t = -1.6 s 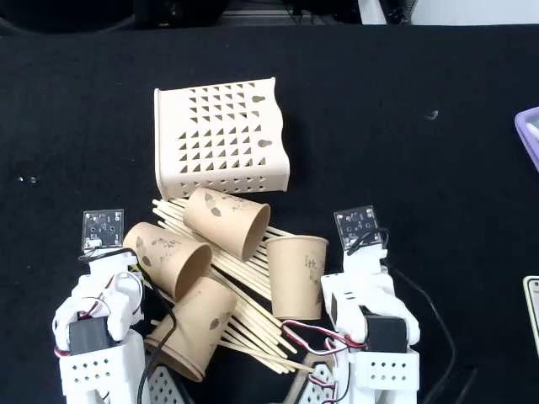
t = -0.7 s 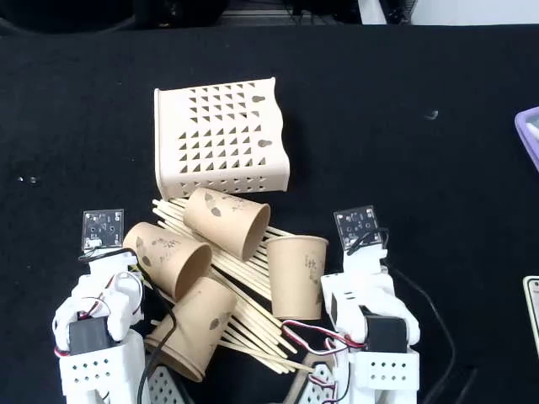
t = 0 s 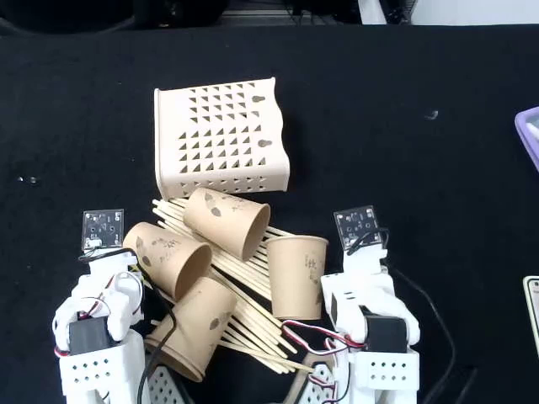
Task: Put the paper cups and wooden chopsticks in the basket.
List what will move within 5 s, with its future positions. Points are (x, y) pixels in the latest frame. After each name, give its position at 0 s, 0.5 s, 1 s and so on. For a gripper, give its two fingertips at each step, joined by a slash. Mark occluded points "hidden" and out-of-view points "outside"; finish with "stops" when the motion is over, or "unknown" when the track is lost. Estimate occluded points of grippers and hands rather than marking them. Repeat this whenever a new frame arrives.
beige plastic basket: (221, 137) (221, 137) (221, 137) (221, 137) (221, 137) (213, 134) (204, 130) (174, 123) (147, 118) (146, 118) (159, 115)
left gripper: (135, 278)/(126, 279) (68, 237)/(63, 250) (2, 196)/(0, 221) (93, 144)/(39, 151) (135, 139)/(101, 143) (135, 136)/(110, 141) (136, 132)/(119, 138) (126, 138)/(114, 142) (91, 126)/(75, 131) (113, 106)/(96, 116) (149, 106)/(134, 115)
right gripper: (344, 278)/(352, 276) (347, 233)/(357, 231) (350, 189)/(362, 187) (381, 167)/(415, 155) (339, 156)/(371, 151) (338, 171)/(366, 167) (337, 186)/(361, 183) (337, 195)/(358, 192) stops

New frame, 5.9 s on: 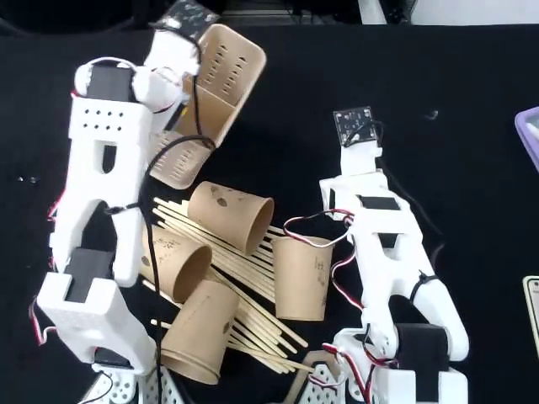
beige plastic basket: (199, 108) (186, 108) (179, 108) (191, 139) (191, 144) (190, 144) (200, 144) (227, 144) stops
brown paper cup: (232, 218) (232, 218) (232, 218) (240, 237) (243, 242) stops
left gripper: (181, 122)/(168, 120) (172, 116)/(158, 122) (161, 111)/(147, 122) (150, 117)/(135, 123) (153, 110)/(134, 116) (155, 98)/(137, 106) (165, 108)/(149, 113) (180, 109)/(165, 112) (145, 85)/(129, 94) (72, 141)/(57, 150) (96, 227)/(86, 236)
right gripper: (337, 195)/(358, 192) (337, 195)/(358, 192) (337, 195)/(358, 192) (337, 195)/(358, 192) (349, 164)/(369, 161) (357, 154)/(377, 150) (369, 159)/(389, 158) (389, 160)/(411, 160) (363, 164)/(388, 159) (324, 248)/(347, 231) (317, 265)/(339, 240)

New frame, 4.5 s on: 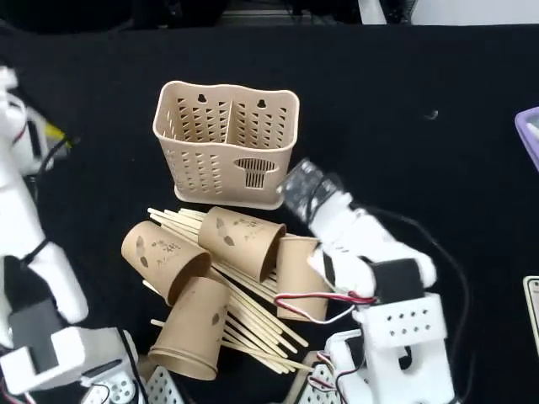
brown paper cup: (305, 279) (305, 279) (305, 279) (298, 292) (289, 279) (330, 253) (391, 229) (390, 207) (402, 166) (337, 104) (279, 65)
brown paper cup: (243, 242) (243, 242) (243, 242) (243, 237) (241, 225) (239, 224) (237, 230) stops
left gripper: (72, 141)/(57, 150) (96, 227)/(86, 236) (114, 250)/(105, 257) (117, 254)/(109, 260) (118, 256)/(110, 262) (118, 256)/(110, 262) (118, 256)/(110, 262) (118, 256)/(110, 262) (118, 256)/(110, 262) (127, 255)/(119, 262) (132, 252)/(125, 260)
right gripper: (324, 248)/(347, 231) (317, 265)/(339, 240) (315, 273)/(320, 240) (305, 276)/(309, 248) (302, 271)/(305, 253) (346, 257)/(350, 246) (403, 240)/(408, 231) (397, 222)/(404, 214) (398, 180)/(406, 173) (332, 116)/(341, 109) (284, 78)/(293, 71)

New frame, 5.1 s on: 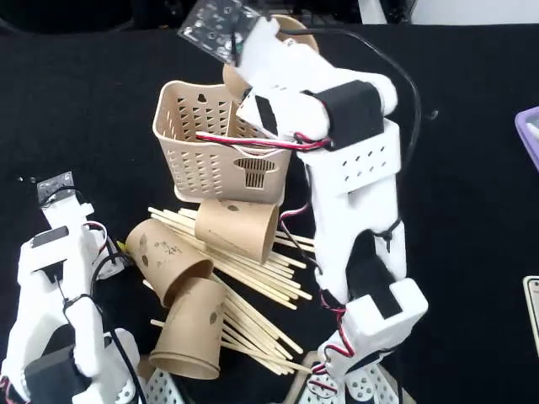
brown paper cup: (269, 59) (274, 95) (271, 106) (269, 107) (271, 106) (269, 106) (267, 107) (267, 107) (268, 106) (264, 116) (259, 127)
right gripper: (276, 72)/(285, 65) (278, 103)/(286, 96) (274, 108)/(296, 93) (260, 113)/(289, 93) (241, 123)/(267, 101) (245, 118)/(268, 98) (253, 109)/(275, 92) (257, 109)/(280, 90) (258, 114)/(283, 91) (258, 173)/(284, 148) (259, 231)/(284, 204)

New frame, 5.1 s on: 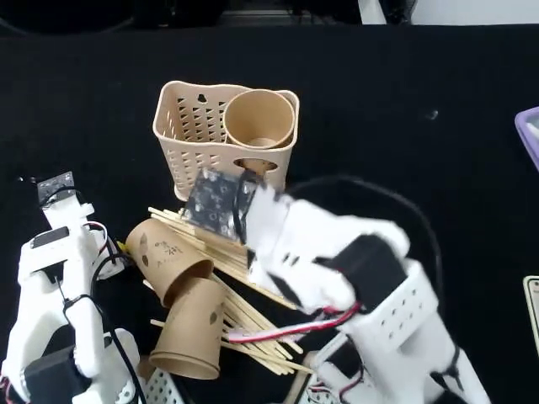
brown paper cup: (237, 230) (235, 228) (232, 226) (228, 225) (258, 220) (311, 218) (363, 219) (390, 211) (379, 188) (369, 165) (348, 80)
right gripper: (259, 242)/(285, 215) (249, 246)/(278, 221) (238, 247)/(267, 226) (234, 248)/(250, 234) (266, 242)/(276, 232) (321, 236)/(330, 226) (376, 234)/(384, 224) (404, 223)/(411, 213) (391, 200)/(398, 191) (377, 177)/(386, 168) (350, 104)/(359, 96)

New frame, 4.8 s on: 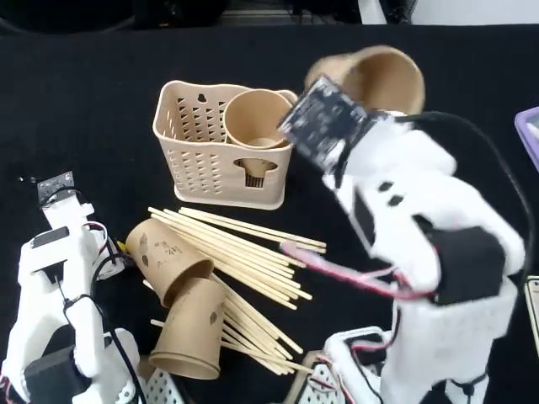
beige plastic basket: (227, 144) (227, 144) (227, 144) (227, 144) (227, 144) (227, 144) (222, 146) (201, 154) (203, 152) (208, 152) (211, 152)
brown paper cup: (259, 129) (259, 129) (259, 129) (259, 129) (259, 129) (259, 129) (254, 131) (235, 138) (237, 136) (243, 137) (248, 137)
brown paper cup: (368, 86) (318, 72) (281, 87) (267, 109) (261, 121) (259, 125) (254, 127) (235, 134) (237, 132) (243, 133) (248, 133)
left gripper: (133, 252)/(125, 259) (133, 252)/(125, 259) (133, 252)/(125, 259) (133, 252)/(125, 259) (133, 252)/(125, 259) (133, 252)/(125, 259) (133, 252)/(125, 259) (133, 252)/(125, 259) (133, 252)/(125, 259) (118, 229)/(110, 237) (104, 210)/(96, 219)
right gripper: (371, 113)/(380, 106) (320, 90)/(328, 82) (286, 101)/(293, 92) (273, 120)/(287, 104) (262, 117)/(291, 96) (266, 115)/(296, 99) (270, 133)/(291, 122) (266, 134)/(278, 127) (268, 130)/(279, 125) (273, 131)/(284, 126) (278, 131)/(288, 127)

